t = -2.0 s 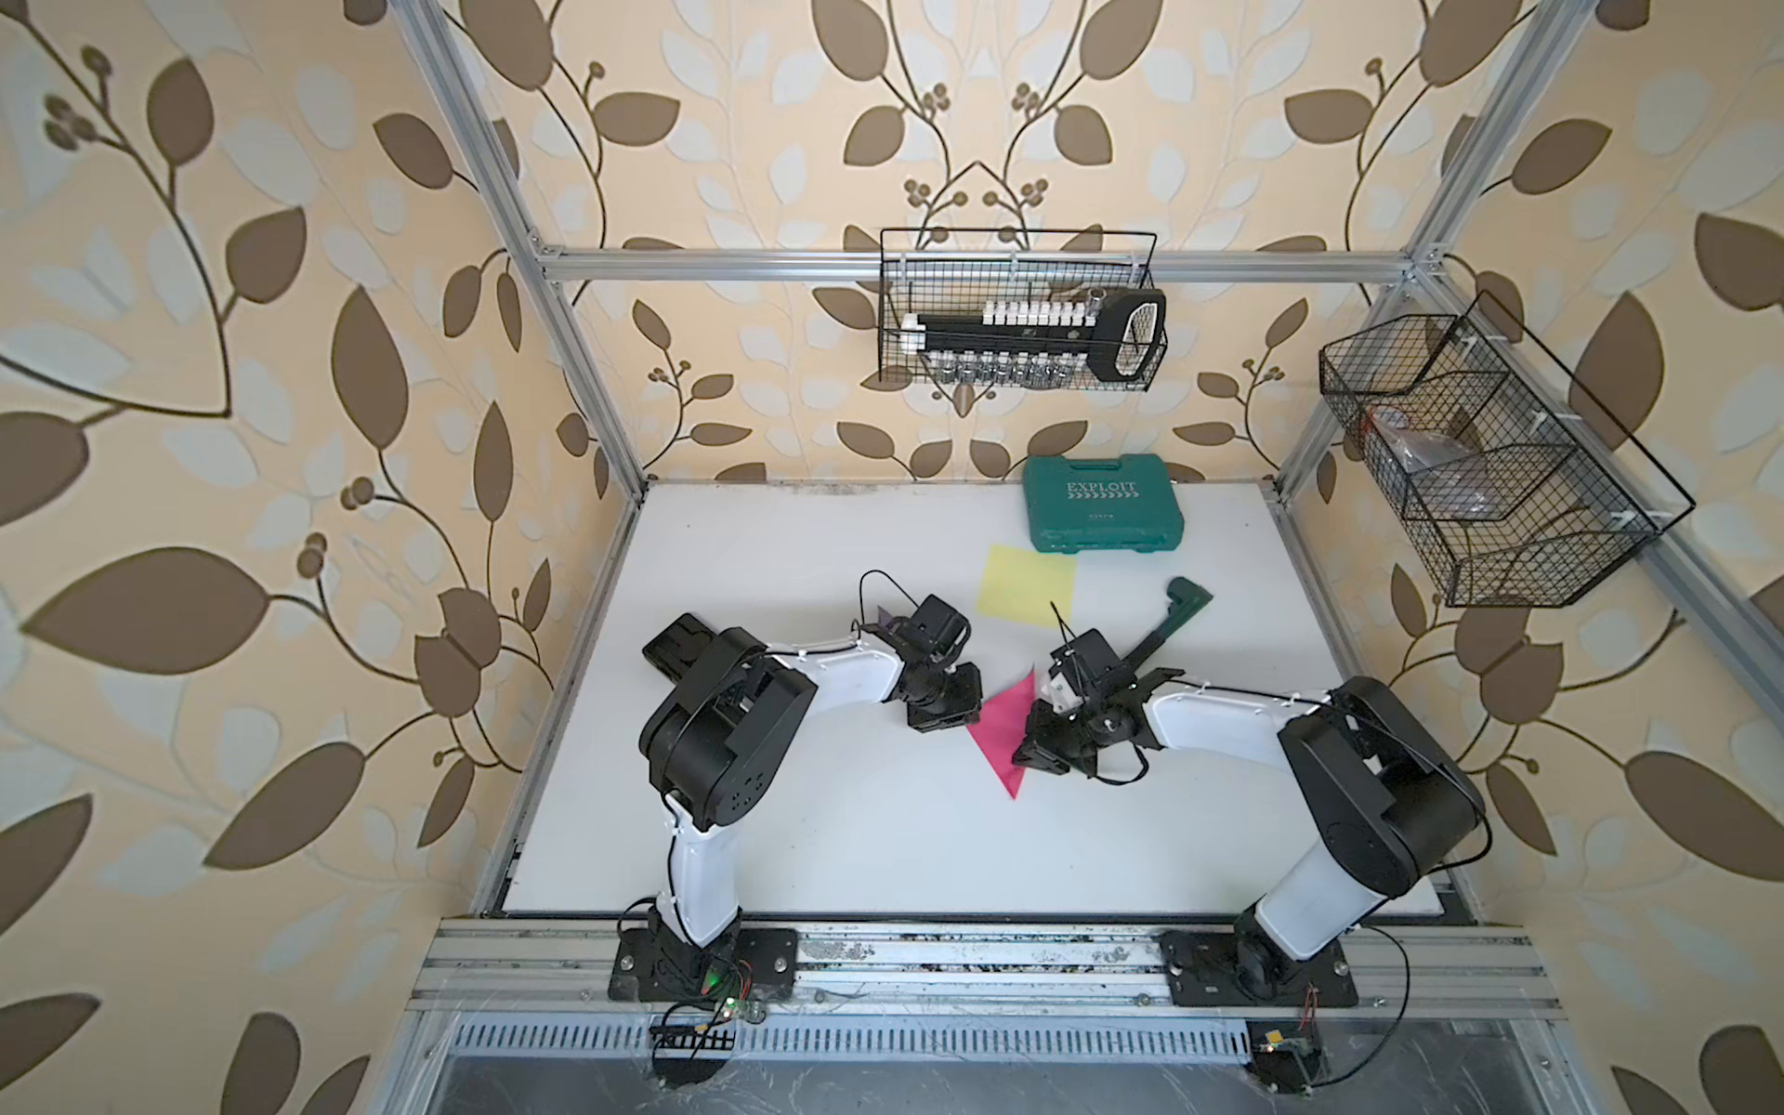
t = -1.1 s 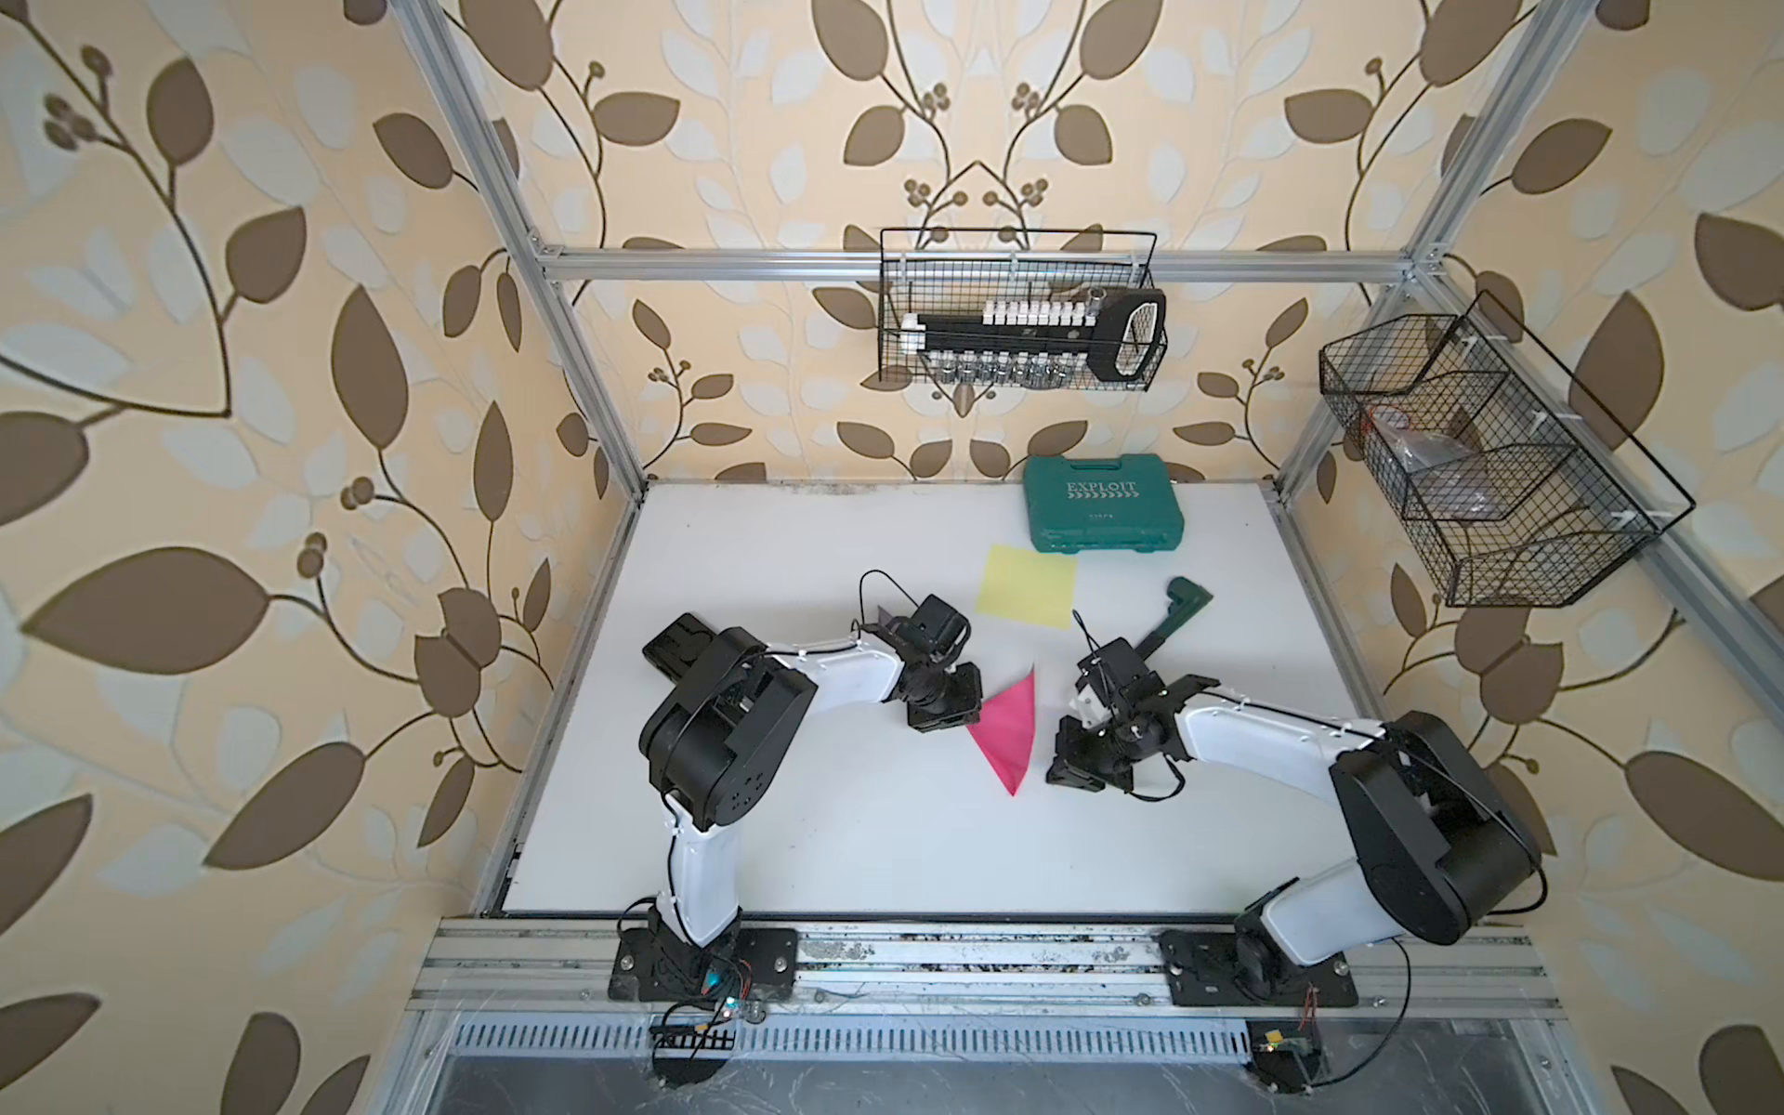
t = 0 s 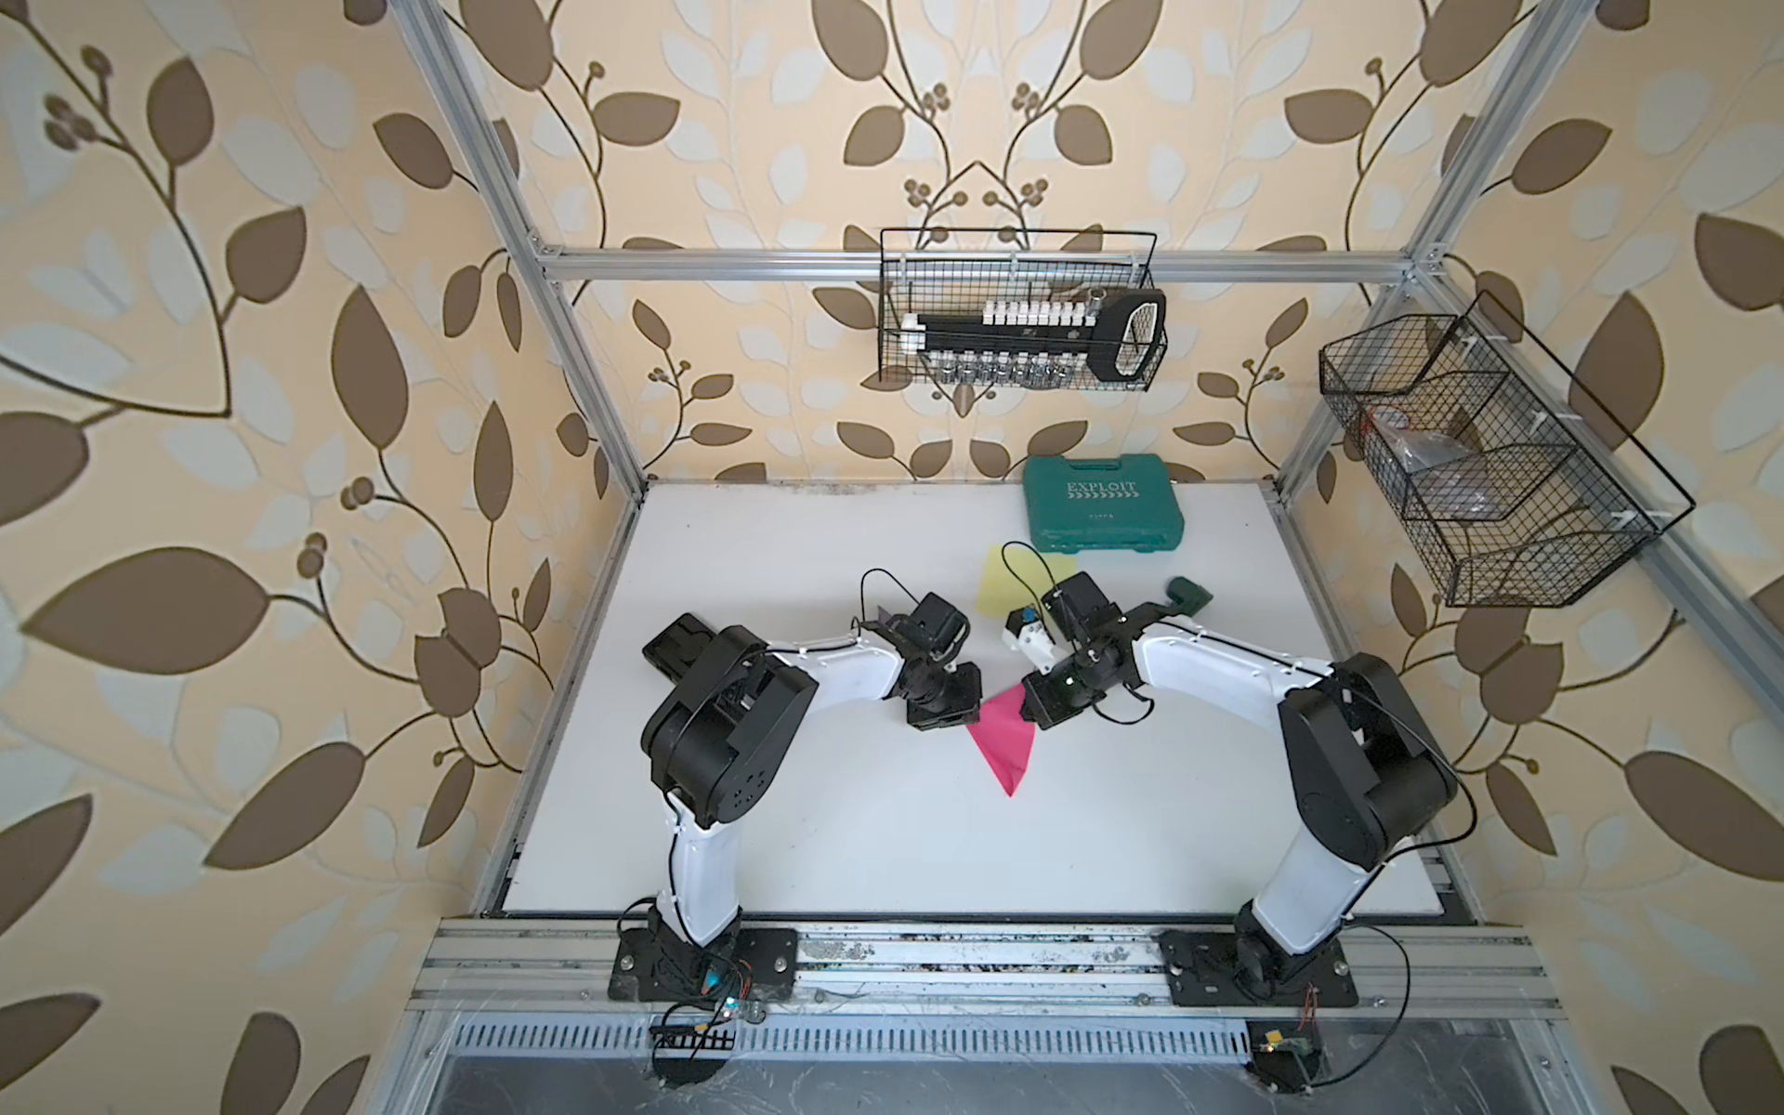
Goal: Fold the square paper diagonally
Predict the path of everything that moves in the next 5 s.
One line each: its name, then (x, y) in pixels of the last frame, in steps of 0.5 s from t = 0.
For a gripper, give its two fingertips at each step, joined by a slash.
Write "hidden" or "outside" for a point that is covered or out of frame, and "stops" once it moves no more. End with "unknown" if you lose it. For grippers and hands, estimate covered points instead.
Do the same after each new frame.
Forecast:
robot's right gripper: (1024, 716)/(1024, 715) (1019, 717)/(1020, 717) (1049, 693)/(1050, 694) (1011, 715)/(1012, 715) (1020, 692)/(1021, 692) (1027, 663)/(1027, 663) (997, 686)/(998, 687) (1004, 666)/(1005, 667) (1012, 643)/(1013, 644) (1026, 637)/(1026, 638) (1007, 720)/(1008, 720)

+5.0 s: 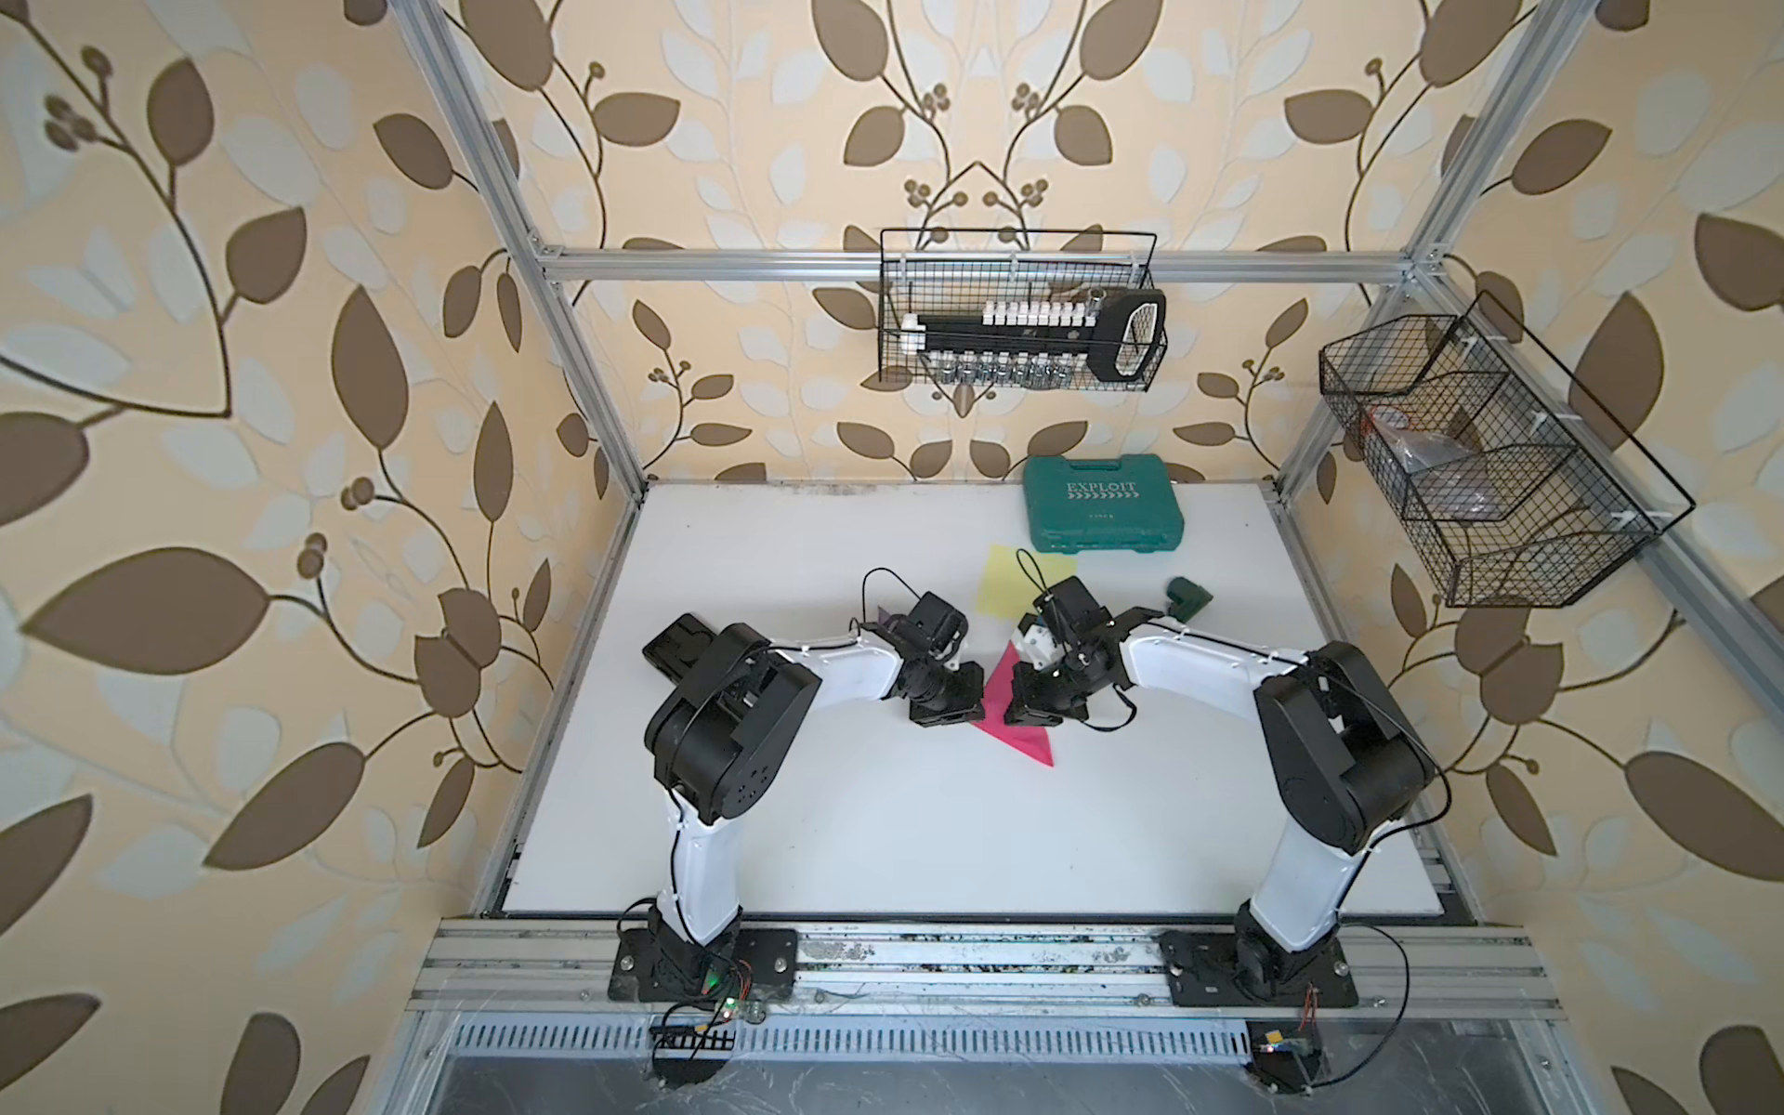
pink folded paper: (1012, 711) (1012, 714) (1017, 716) (1017, 716) (1017, 716) (1017, 716) (1019, 716) (1020, 718) (1016, 718) (991, 721) (963, 729)
robot's left gripper: (982, 717)/(983, 717) (983, 717)/(983, 717) (985, 715)/(985, 715) (984, 716)/(985, 716) (984, 715)/(985, 715) (985, 715)/(985, 715) (985, 715)/(986, 715) (985, 715)/(986, 715) (985, 714)/(986, 714) (963, 717)/(964, 717) (903, 720)/(904, 720)
robot's right gripper: (1007, 720)/(1008, 720) (1008, 740)/(1009, 740) (1035, 756)/(1036, 756) (1049, 765)/(1050, 765) (1057, 766)/(1058, 766) (1027, 753)/(1027, 754) (1035, 770)/(1036, 770) (1049, 776)/(1050, 776) (1067, 790)/(1068, 790) (1110, 696)/(1110, 696) (1107, 675)/(1108, 676)

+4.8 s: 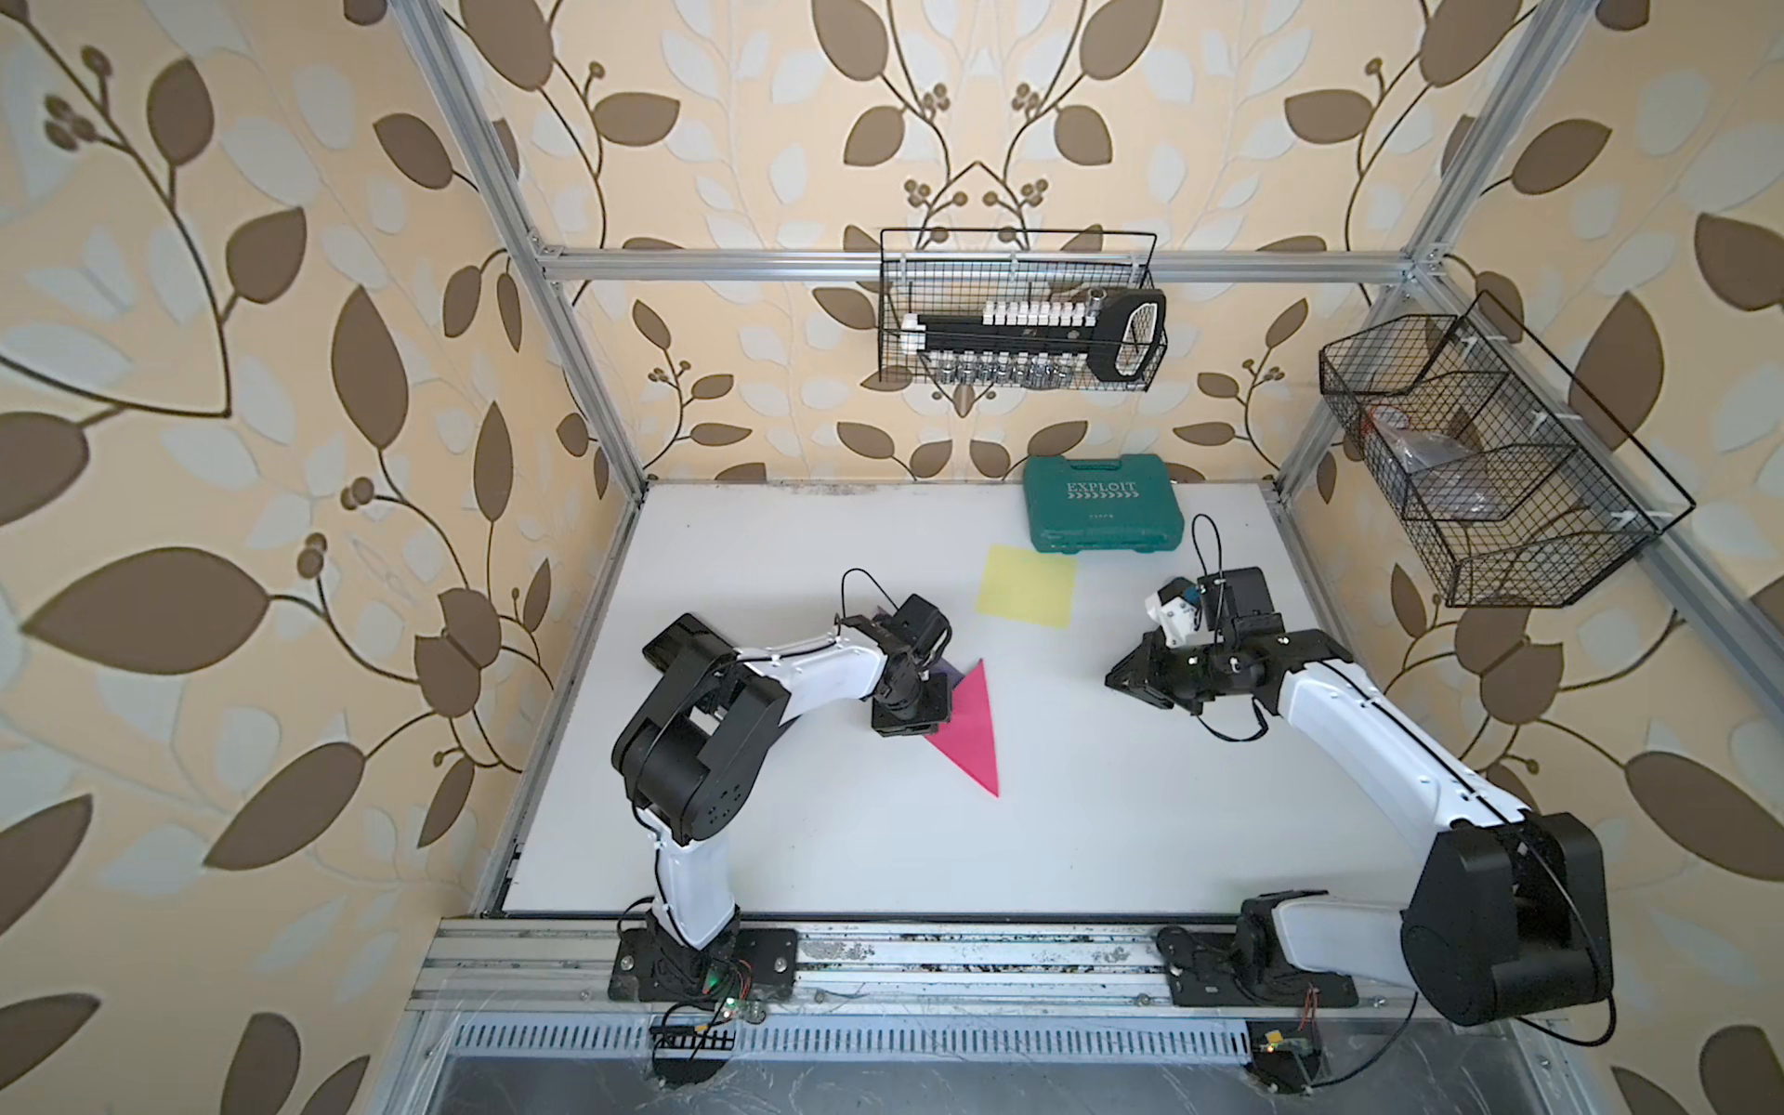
robot's left gripper: (932, 727)/(933, 727) (886, 706)/(898, 704) (900, 688)/(915, 684) (940, 686)/(949, 684) (952, 686)/(953, 685) (951, 728)/(951, 728) (962, 741)/(963, 741) (969, 743)/(970, 743) (975, 744)/(980, 743) (990, 743)/(991, 743) (991, 750)/(991, 749)
robot's right gripper: (1107, 680)/(1108, 681) (1105, 673)/(1107, 674) (1061, 697)/(1062, 697) (988, 726)/(988, 726) (964, 727)/(964, 727) (962, 726)/(962, 726) (965, 723)/(965, 723) (975, 722)/(976, 722) stops

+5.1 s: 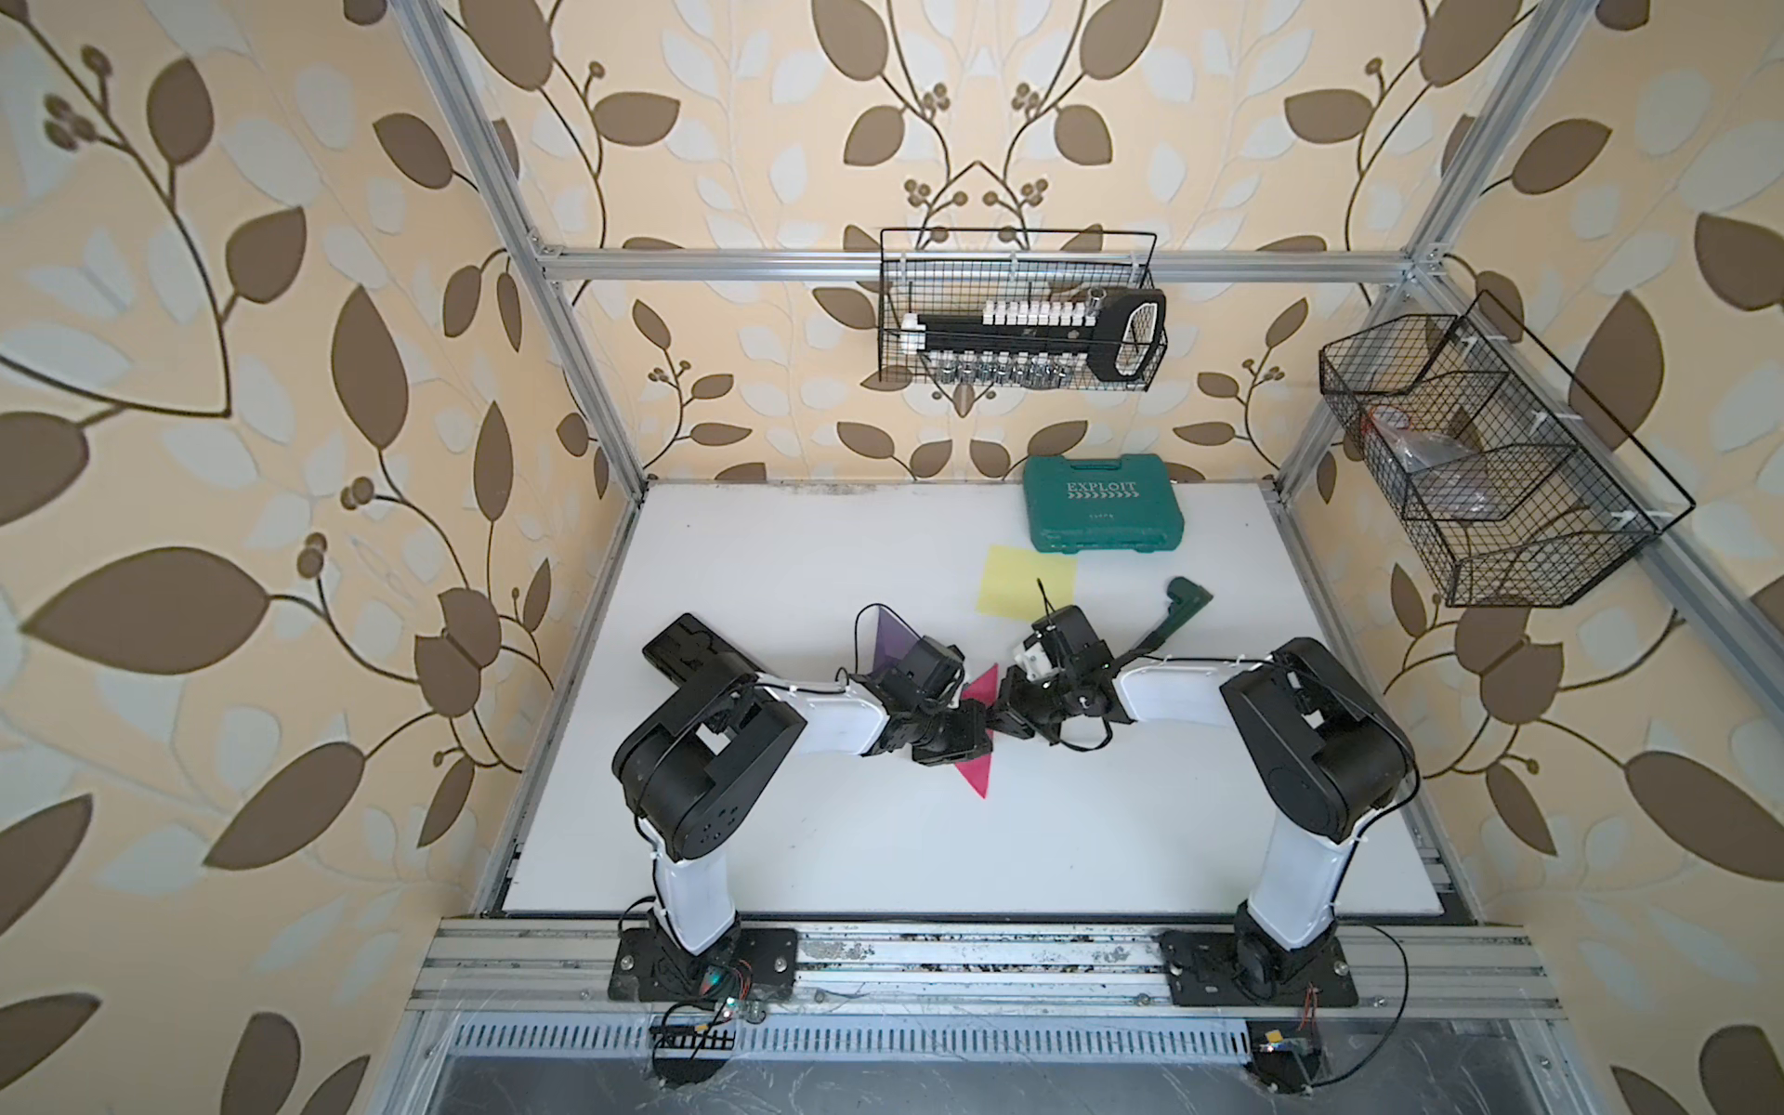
robot's right gripper: (983, 721)/(983, 722) (998, 702)/(999, 702) (996, 687)/(997, 688) (1005, 671)/(1005, 672) (1018, 644)/(1019, 644) (993, 719)/(993, 719) (991, 729)/(992, 729) (994, 728)/(995, 728) (997, 718)/(997, 719) (994, 737)/(995, 737) (968, 754)/(969, 754)

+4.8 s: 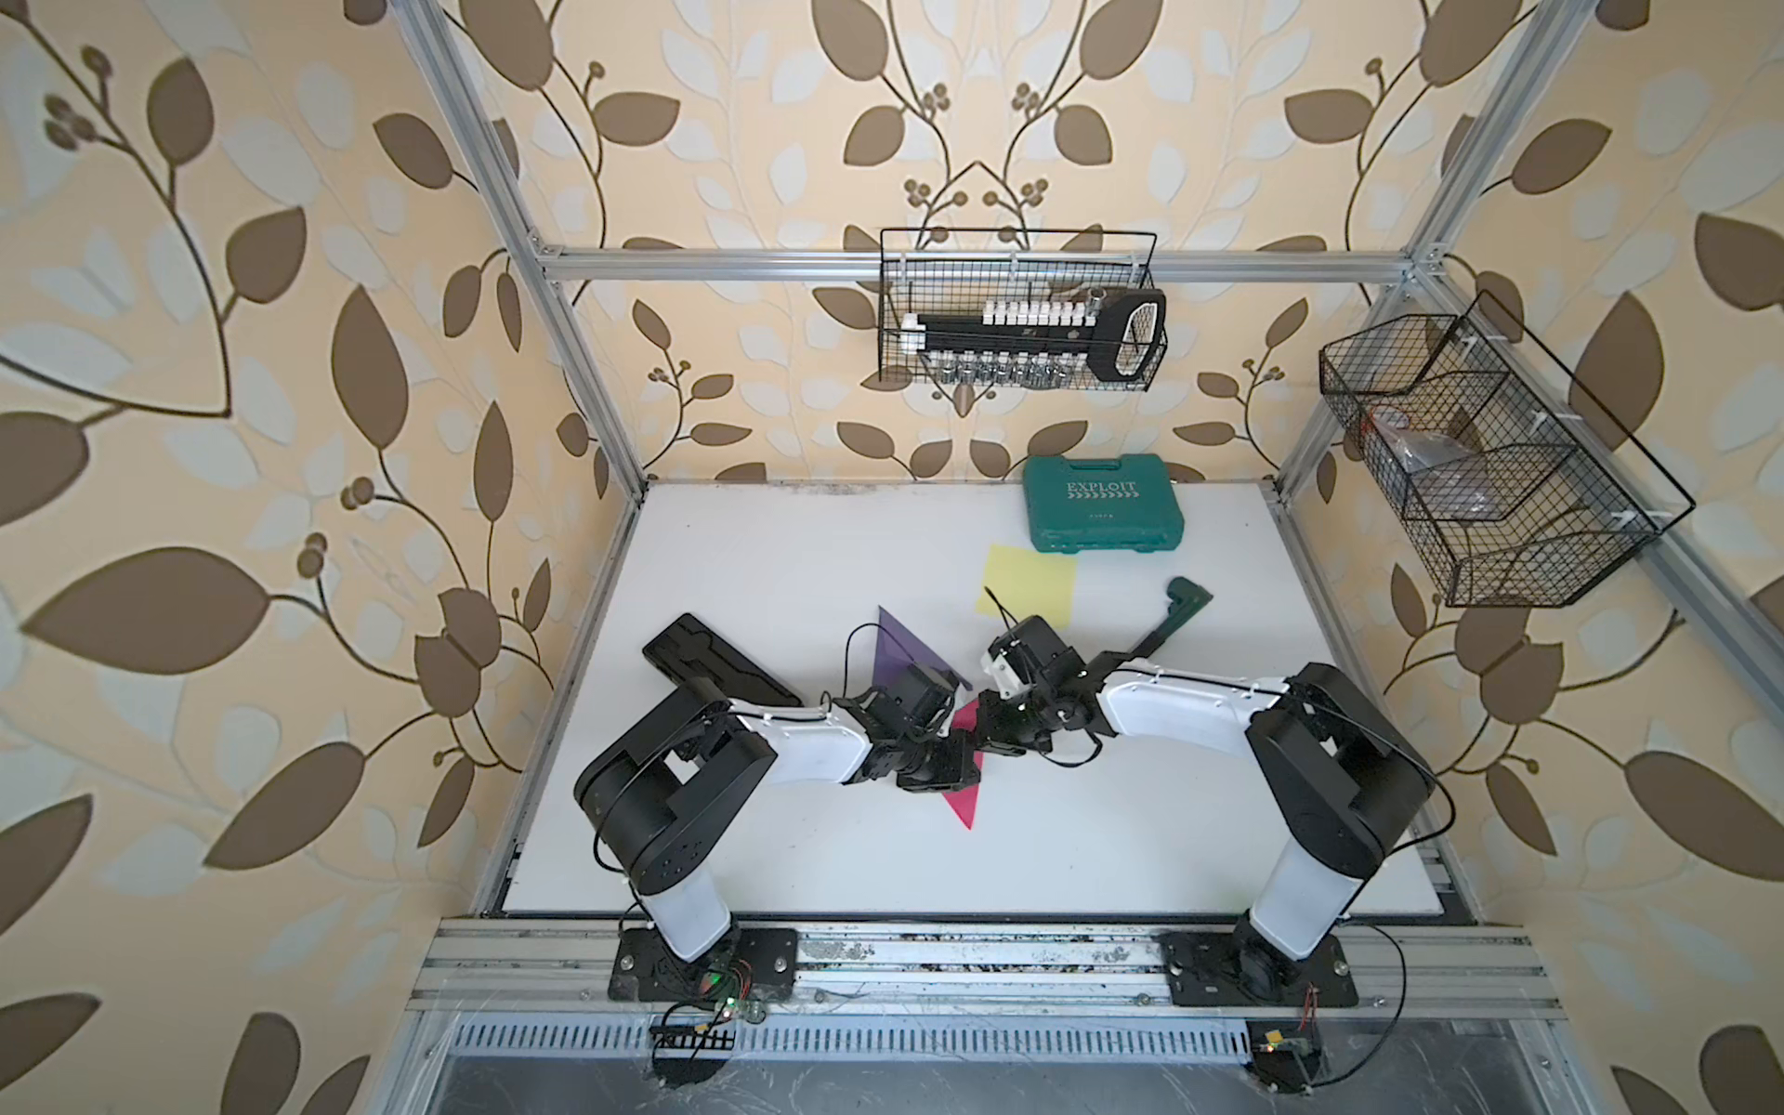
robot's left gripper: (976, 779)/(977, 779) (975, 780)/(975, 780) (971, 785)/(972, 785) (966, 791)/(967, 791) (972, 803)/(973, 803) (979, 812)/(980, 812) (980, 815)/(981, 815) (954, 839)/(955, 839) (905, 771)/(924, 768) (882, 707)/(913, 700) (915, 666)/(939, 659)
robot's right gripper: (970, 744)/(971, 744) (969, 752)/(970, 752) (972, 739)/(972, 739) (969, 736)/(970, 736) (967, 732)/(967, 732) (967, 731)/(967, 731) (967, 730)/(968, 731) (973, 715)/(973, 715) (989, 680)/(1006, 686) (1015, 702)/(1040, 709) (1050, 672)/(1079, 687)

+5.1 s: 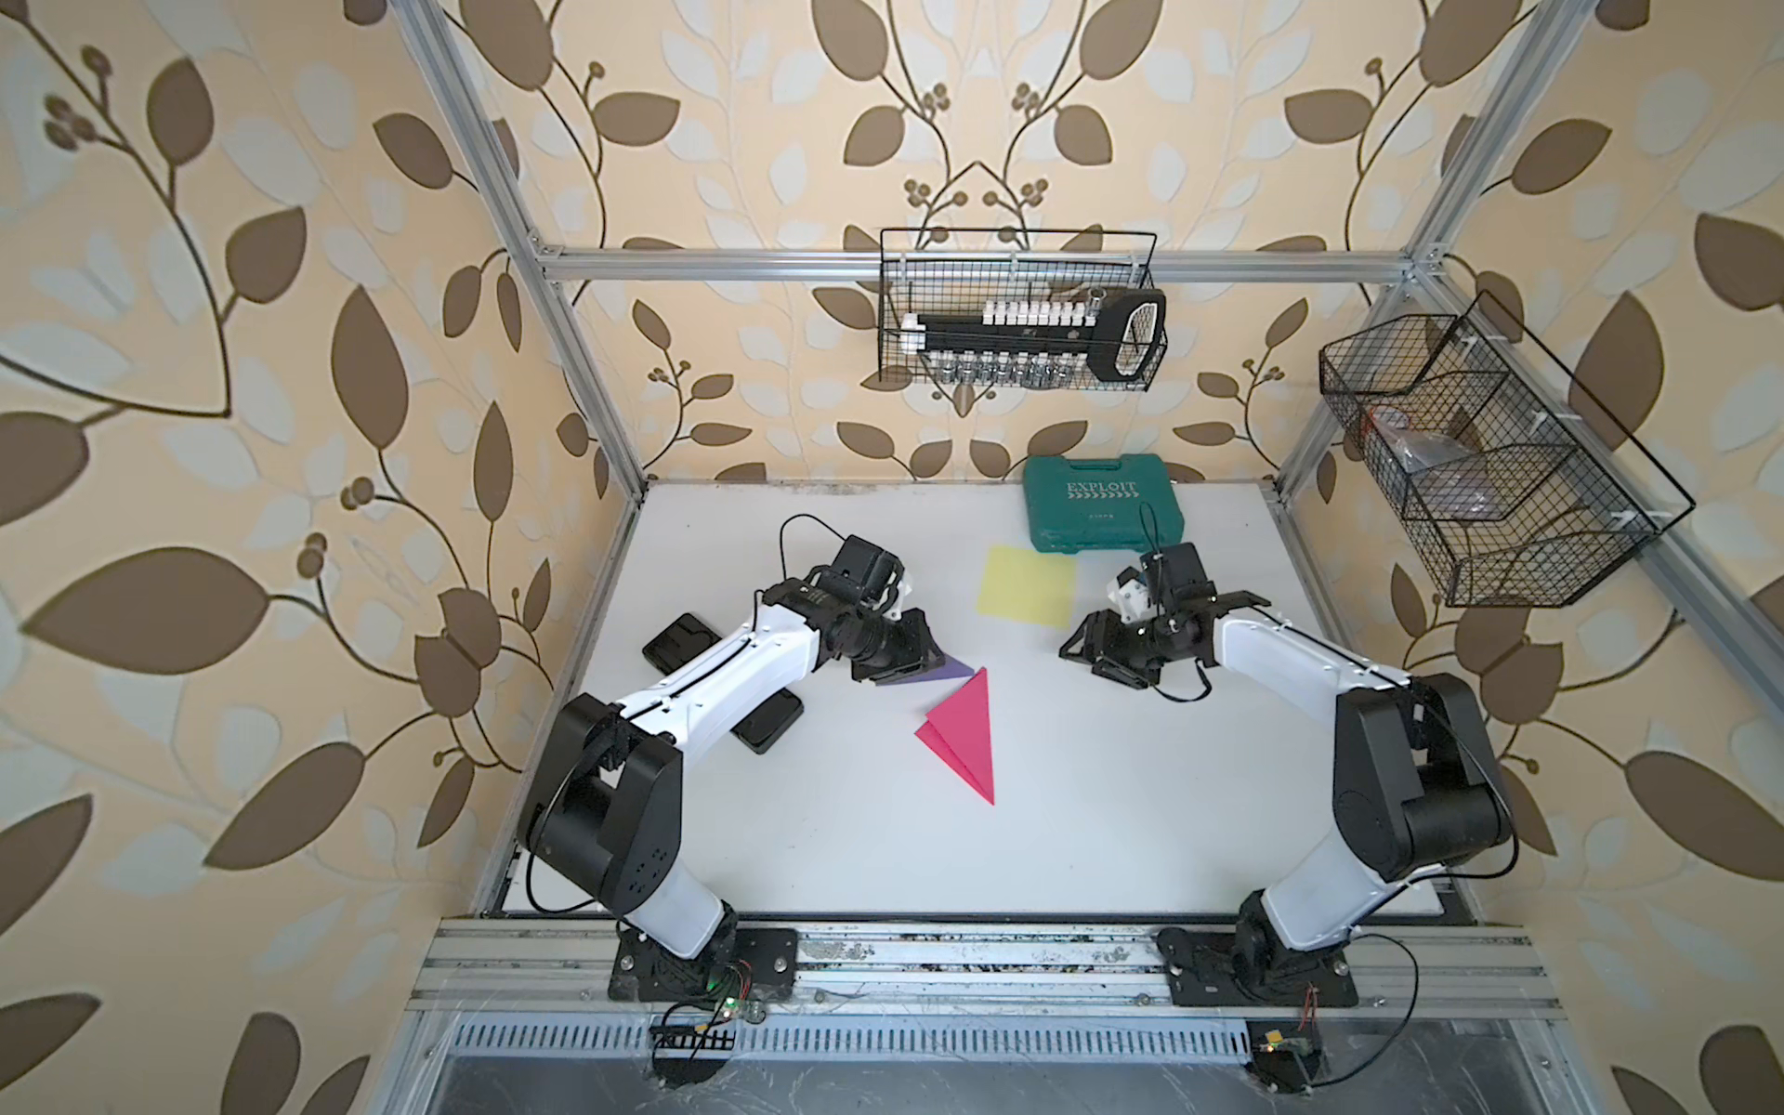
pink folded paper: (962, 733) (962, 733) (962, 733) (917, 710) (871, 687) (854, 682) stops
yellow square paper: (1026, 585) (1026, 585) (1026, 585) (1024, 628) (1029, 700) (1034, 750) (1034, 755) (1034, 755) (1034, 755) (1041, 760) (1049, 766)
purple folded paper: (906, 652) (906, 652) (906, 652) (870, 636) (826, 612) (805, 596) stops
robot's left gripper: (927, 667)/(945, 662) (981, 711)/(982, 711) (962, 735)/(963, 735) (916, 717)/(917, 716) (849, 684)/(849, 684) (895, 661)/(921, 654) (955, 683)/(986, 681) (968, 714)/(999, 713) (983, 736)/(1013, 736) (986, 747)/(1014, 746) (1007, 761)/(1035, 762)
robot's right gripper: (1062, 652)/(1091, 667) (1062, 587)/(1063, 587) (1050, 580)/(1051, 581) (1048, 616)/(1049, 616) (1044, 729)/(1044, 729) (1059, 693)/(1082, 699) (1062, 720)/(1108, 738) (1068, 768)/(1115, 796) (1068, 771)/(1114, 802) (1045, 759)/(1087, 790) (1038, 749)/(1074, 782)

